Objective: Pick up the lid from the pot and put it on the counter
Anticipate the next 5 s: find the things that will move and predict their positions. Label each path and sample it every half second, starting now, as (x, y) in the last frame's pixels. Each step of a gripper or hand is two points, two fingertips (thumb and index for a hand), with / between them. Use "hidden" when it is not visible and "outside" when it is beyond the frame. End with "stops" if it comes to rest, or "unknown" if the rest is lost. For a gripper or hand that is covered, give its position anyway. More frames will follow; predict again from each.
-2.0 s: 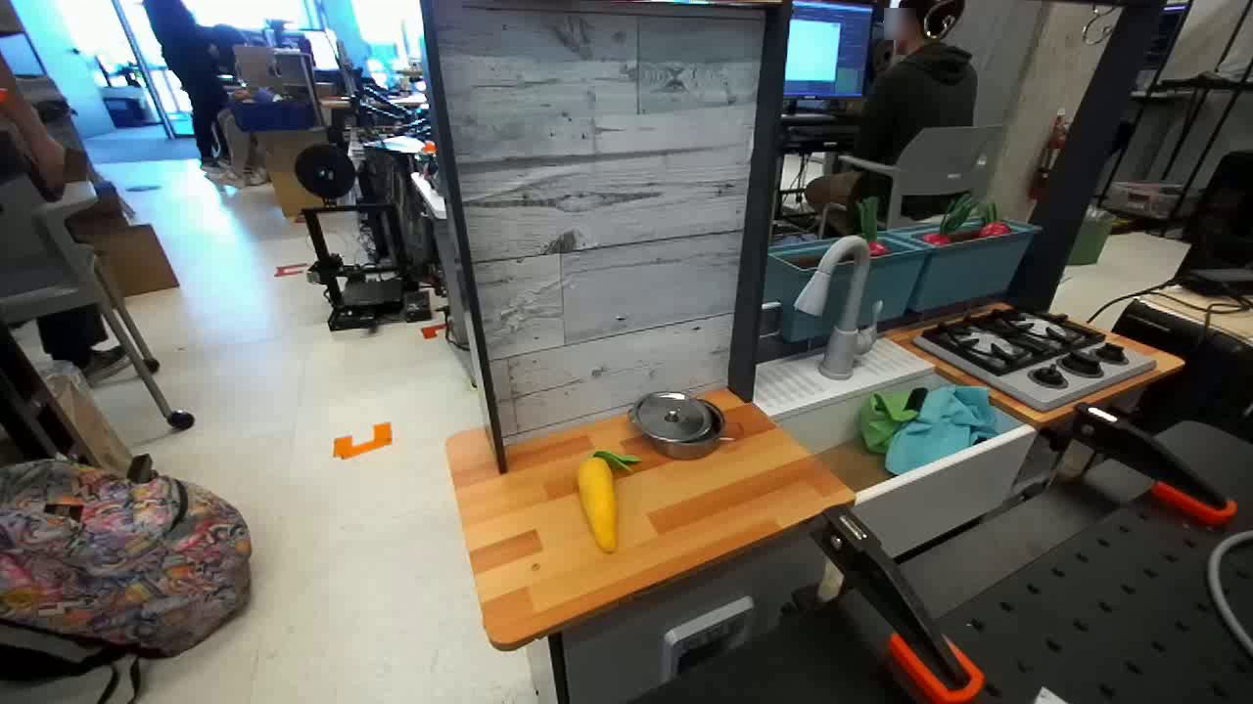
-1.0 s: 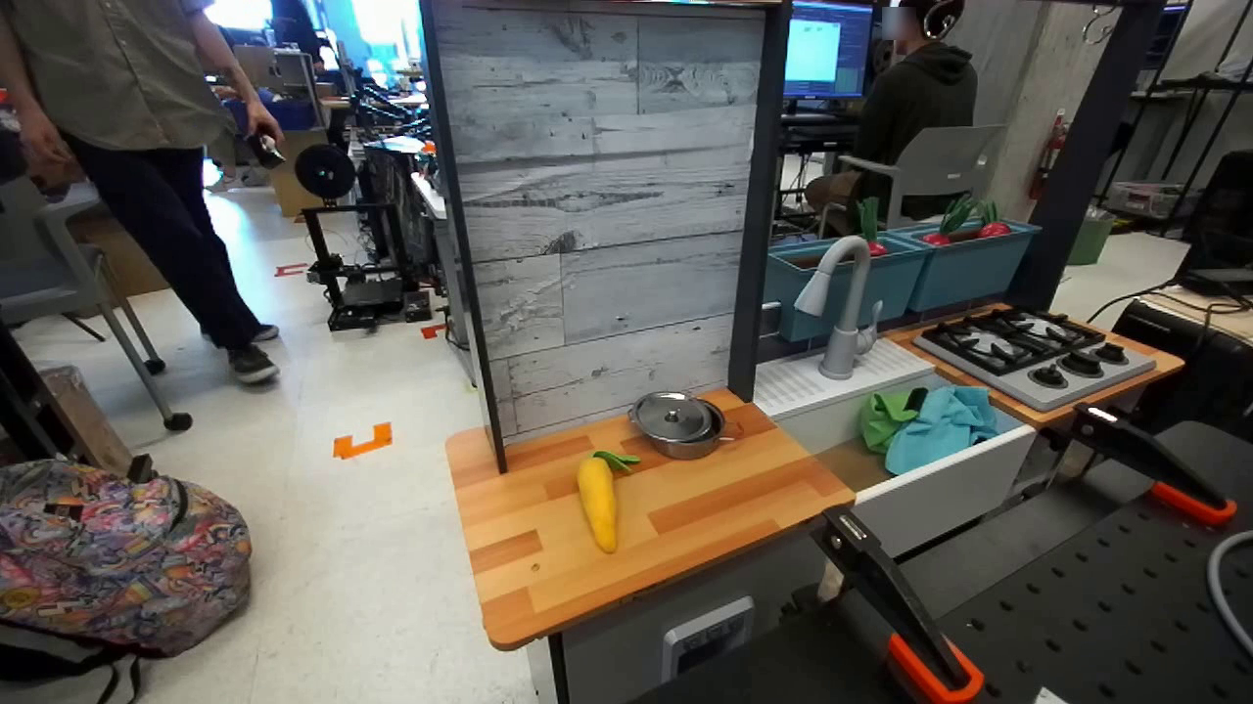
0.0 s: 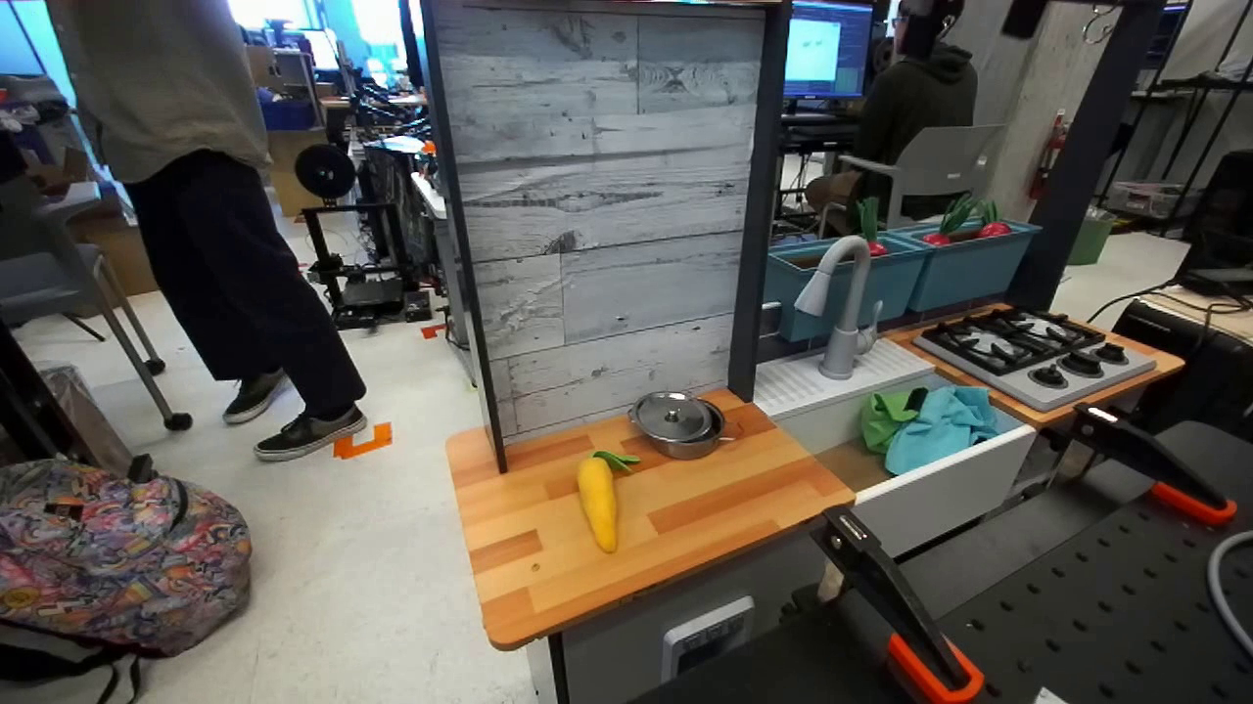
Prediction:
gripper: (1009, 38)/(916, 58) (828, 193)/(752, 210) (742, 273)/(675, 292) (736, 279)/(673, 298) (740, 285)/(676, 305) (755, 331)/(695, 355) (739, 373)/(683, 397) (718, 381)/(664, 403) (708, 396)/(661, 417) (697, 418)/(679, 427) (688, 423)/(687, 423)

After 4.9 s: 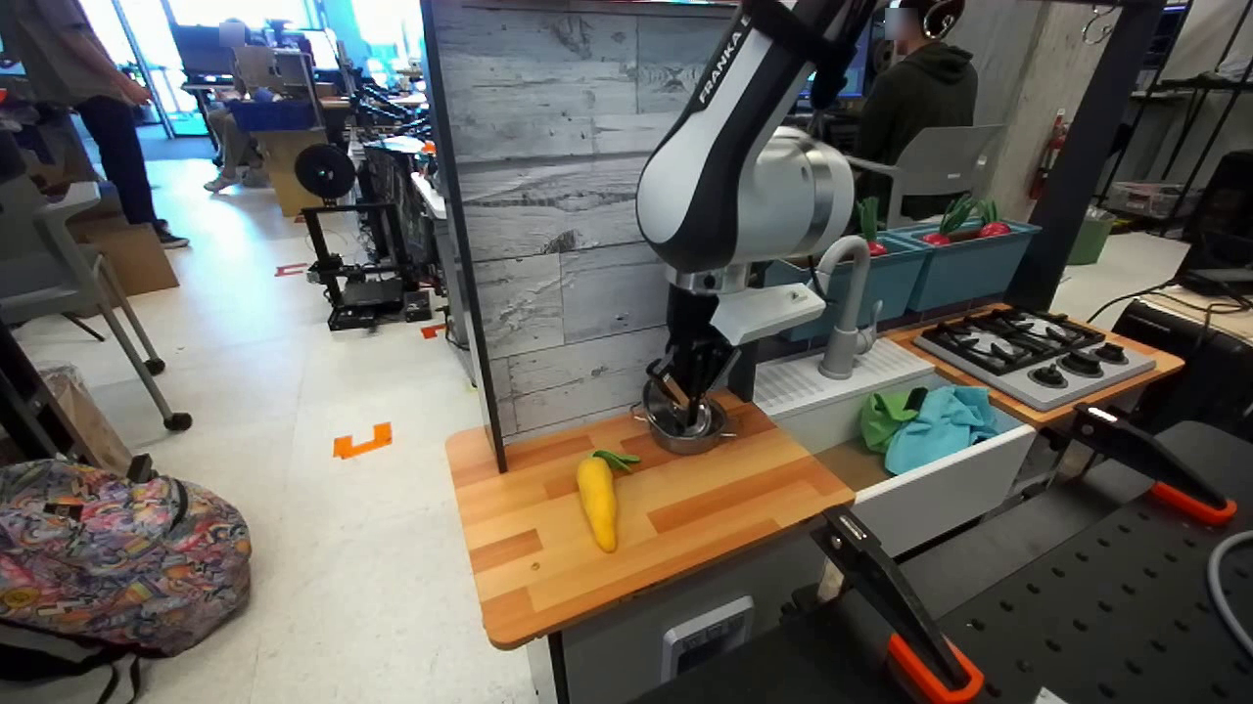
round metal pot lid: (671, 407) (670, 401) (678, 405) (680, 405) (674, 407) (670, 409) (674, 403) (682, 405) (689, 461) (691, 495) (687, 493)
human hand on the left: (151, 96)/(145, 110) (137, 105)/(135, 120) (156, 102)/(158, 119) (165, 112)/(170, 129) (162, 117)/(164, 136) (178, 133)/(181, 155) (178, 154)/(186, 181) (102, 190)/(114, 222) outside outside (180, 237)/(174, 266)
human hand on the right: outside (178, 110)/(184, 119) (201, 110)/(209, 125) (204, 108)/(217, 128) (214, 120)/(230, 141) (249, 130)/(262, 149) (264, 146)/(277, 167) (235, 198)/(258, 233) outside outside outside
gripper: (688, 423)/(687, 423) (690, 418)/(677, 425) (697, 402)/(657, 422) (696, 389)/(646, 411) (685, 397)/(653, 411) (678, 403)/(666, 408) (681, 403)/(670, 408) (690, 388)/(679, 394) (694, 450)/(685, 459) (697, 486)/(689, 497) (691, 479)/(684, 490)

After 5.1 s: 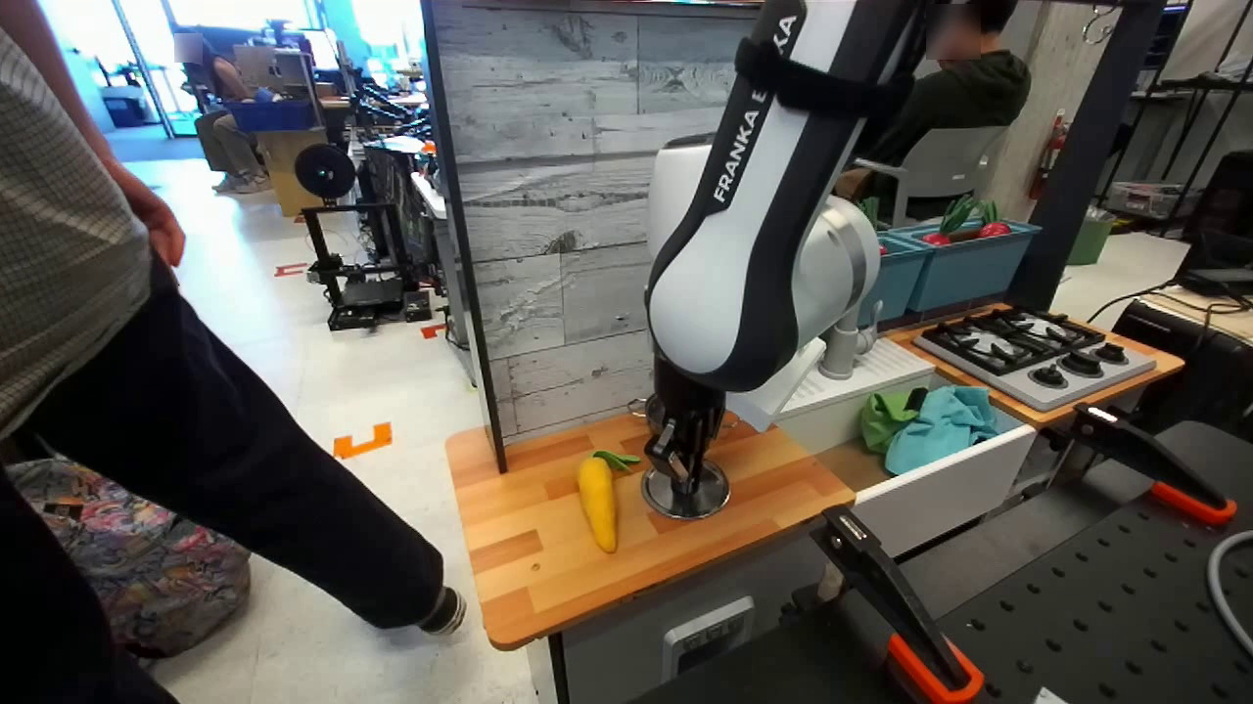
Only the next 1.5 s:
gripper: (692, 474)/(682, 488) (699, 454)/(670, 495) (698, 434)/(660, 480) (687, 395)/(646, 439)

